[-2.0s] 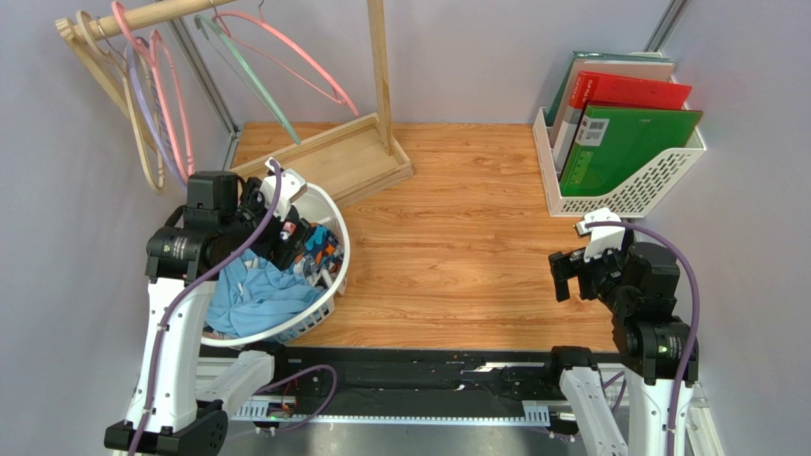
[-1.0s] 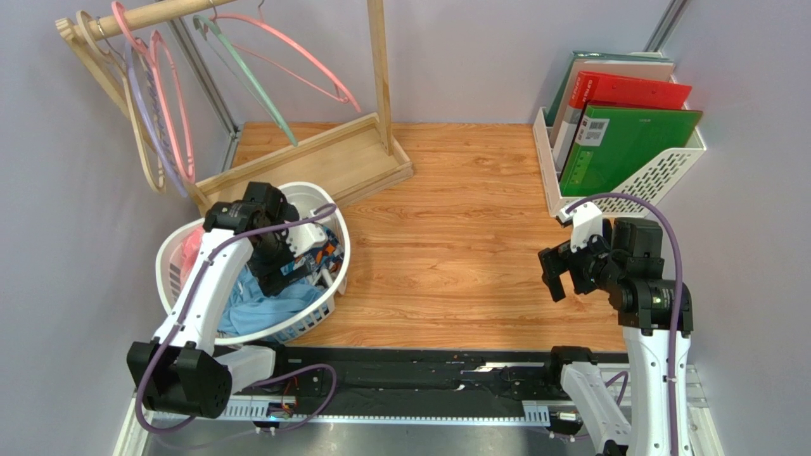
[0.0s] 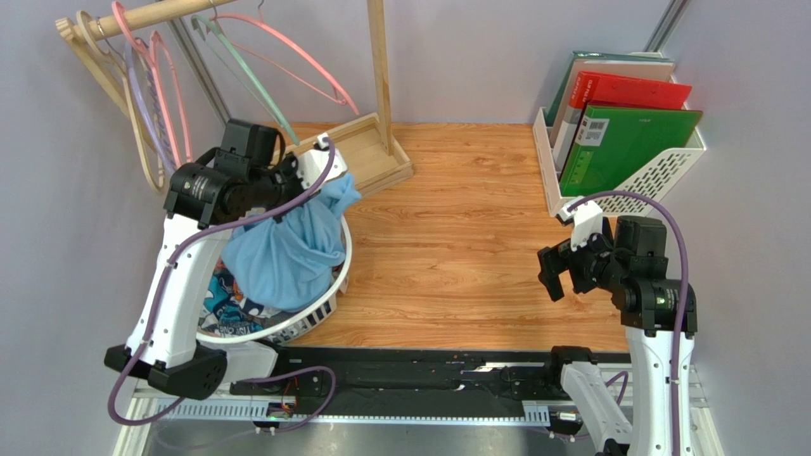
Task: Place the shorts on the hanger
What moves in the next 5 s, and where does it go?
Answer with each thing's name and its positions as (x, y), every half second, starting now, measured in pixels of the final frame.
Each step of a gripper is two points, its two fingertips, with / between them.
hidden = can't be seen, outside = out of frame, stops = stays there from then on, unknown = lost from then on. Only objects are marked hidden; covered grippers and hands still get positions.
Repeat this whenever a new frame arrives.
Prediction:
light blue shorts: (289, 246) (374, 207) (437, 186) (469, 220) (424, 259) (417, 263) (417, 263) (417, 263) (426, 248) (462, 252) (452, 273)
robot's left gripper: (302, 200)/(302, 200) (400, 164)/(400, 164) (454, 119)/(454, 119) (457, 155)/(457, 155) (385, 221)/(393, 245) (410, 249)/(410, 282) (399, 238)/(401, 279) (391, 232)/(396, 272) (378, 220)/(388, 257) (398, 210)/(404, 253) (435, 187)/(436, 233)
robot's right gripper: (541, 276)/(579, 256) (537, 269)/(575, 251) (531, 255)/(569, 244) (537, 246)/(576, 240) (530, 258)/(562, 250) (498, 275)/(520, 260) (461, 323)/(458, 285) (452, 302)/(450, 288) (476, 202)/(477, 200) (484, 186)/(485, 184) (470, 230)/(470, 228)

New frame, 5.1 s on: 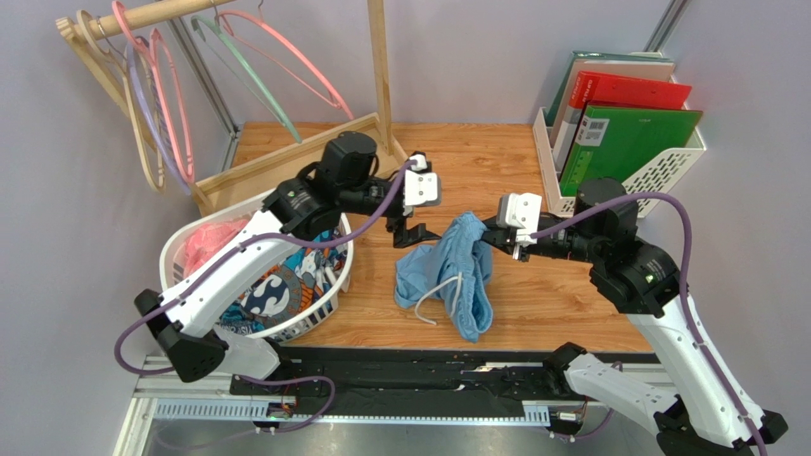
light blue shorts: (451, 276) (445, 270) (435, 270) (433, 270) (433, 270) (441, 267) (459, 264) (469, 267) (470, 267) (477, 264) (495, 252)
robot's left gripper: (440, 191)/(441, 235) (377, 201)/(389, 236) (367, 206)/(383, 239) (370, 204)/(387, 235) (359, 200)/(379, 230) (361, 204)/(379, 235) (395, 204)/(400, 241) (418, 255)/(404, 286) (434, 257)/(433, 259) (422, 204)/(422, 204) (431, 231)/(430, 258)
robot's right gripper: (467, 230)/(467, 227) (438, 210)/(438, 208) (447, 230)/(466, 204) (447, 313)/(456, 283) (418, 321)/(425, 285) (449, 272)/(450, 270) (519, 246)/(520, 245) (521, 246)/(522, 245) (522, 249)/(523, 248) (537, 226)/(538, 225) (538, 204)/(539, 202)

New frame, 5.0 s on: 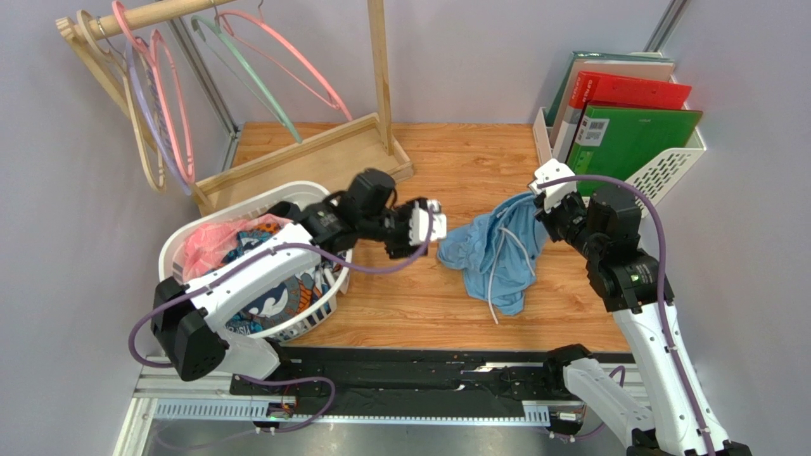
light blue shorts: (495, 252) (500, 253) (501, 251) (498, 237) (473, 174) (465, 250) (460, 279) stops
robot's left gripper: (427, 224)/(427, 250) (474, 258)/(472, 288) (474, 257)/(476, 270) (449, 218)/(449, 218) (417, 124)/(417, 124) (403, 235)/(403, 235) (405, 270)/(405, 270) (399, 232)/(409, 266) (336, 105)/(377, 125) (314, 75)/(356, 71) (293, 77)/(331, 63)
robot's right gripper: (539, 202)/(540, 201) (533, 207)/(534, 206) (534, 205)/(536, 204) (544, 197)/(546, 196) (571, 103)/(573, 102) (536, 223)/(537, 221) (509, 277)/(512, 271) (507, 274)/(524, 238) (506, 234)/(535, 204) stops

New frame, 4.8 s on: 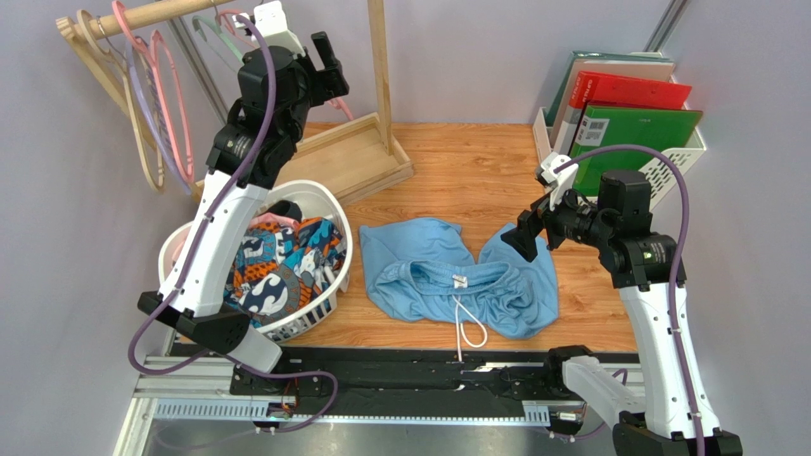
pink hanger: (286, 58) (286, 53) (290, 46) (298, 43) (310, 60) (353, 105) (394, 124) (412, 126) (420, 132) (474, 165) (493, 231)
robot's left gripper: (295, 73)/(337, 62) (311, 73)/(340, 65) (325, 53)/(325, 53) (333, 60)/(333, 60) (349, 75)/(349, 75) (367, 130)/(367, 130) (418, 169)/(418, 169) (436, 178)/(436, 178) (437, 184)/(440, 185) (385, 206)/(411, 232) (388, 236)/(402, 262)
robot's right gripper: (503, 236)/(531, 207) (503, 238)/(531, 208) (502, 240)/(530, 211) (501, 240)/(528, 211) (499, 222)/(529, 198) (487, 171)/(513, 162) (462, 143)/(477, 149) (428, 135)/(440, 147) (429, 134)/(430, 135) (493, 172)/(495, 171) (542, 256)/(544, 252)

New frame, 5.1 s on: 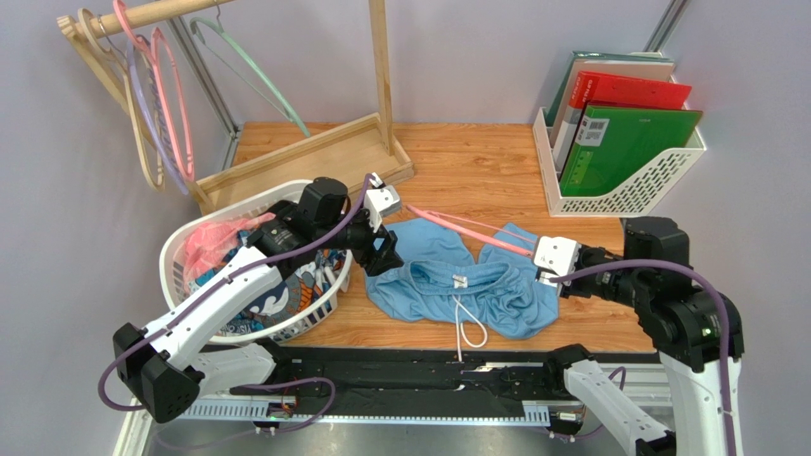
pink hanger: (494, 241) (482, 251) (488, 266) (479, 270) (484, 272) (482, 279) (493, 279) (517, 296) (514, 293) (508, 286) (496, 283)
robot's left gripper: (389, 237)/(403, 263) (415, 236)/(415, 277) (456, 247)/(453, 270) (433, 263)/(433, 263) (440, 267)/(440, 267) (435, 274)/(435, 274) (441, 263)/(440, 282) (417, 258)/(416, 284) (418, 276)/(403, 295) (416, 270)/(399, 289) (408, 259)/(396, 280)
robot's right gripper: (541, 260)/(542, 256) (522, 265)/(522, 262) (503, 274)/(503, 270) (499, 306)/(504, 265) (479, 292)/(482, 267) (483, 298)/(487, 259) (476, 273)/(477, 270) (514, 300)/(514, 297) (510, 296)/(511, 292) (498, 286)/(499, 283) (490, 283)/(491, 280)

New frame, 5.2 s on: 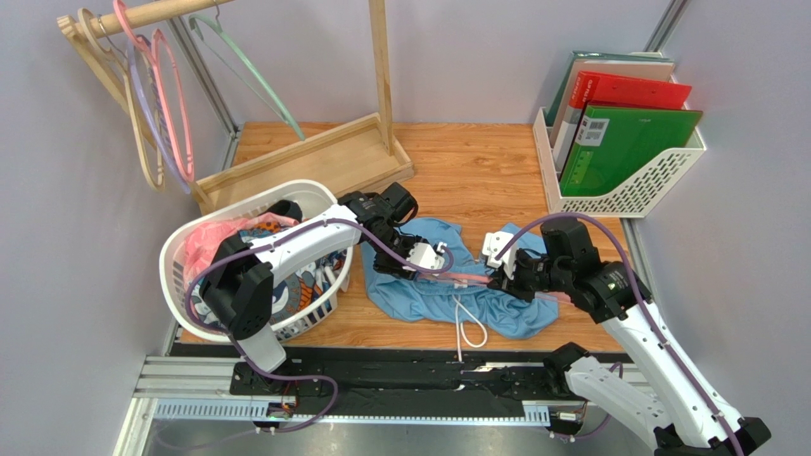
pink hanger: (492, 282) (484, 281) (477, 275) (474, 272) (475, 275) (476, 279) (476, 281) (473, 274) (461, 254) (459, 243) (466, 250)
robot's left gripper: (407, 264)/(400, 279) (409, 270)/(409, 270) (432, 264)/(432, 264) (427, 244)/(418, 278) (437, 259)/(435, 272) (430, 275)/(430, 276) (431, 273)/(430, 275) (430, 272)/(430, 274) (415, 253)/(415, 255) (419, 244)/(419, 247) (437, 246)/(437, 248)
robot's right gripper: (489, 284)/(489, 281) (483, 285)/(484, 281) (469, 276)/(469, 273) (461, 271)/(461, 268) (462, 271)/(462, 268) (490, 268)/(514, 236) (503, 263)/(529, 256) (506, 278)/(527, 274) (534, 267)/(534, 267) (555, 259)/(556, 259) (534, 258)/(552, 255)

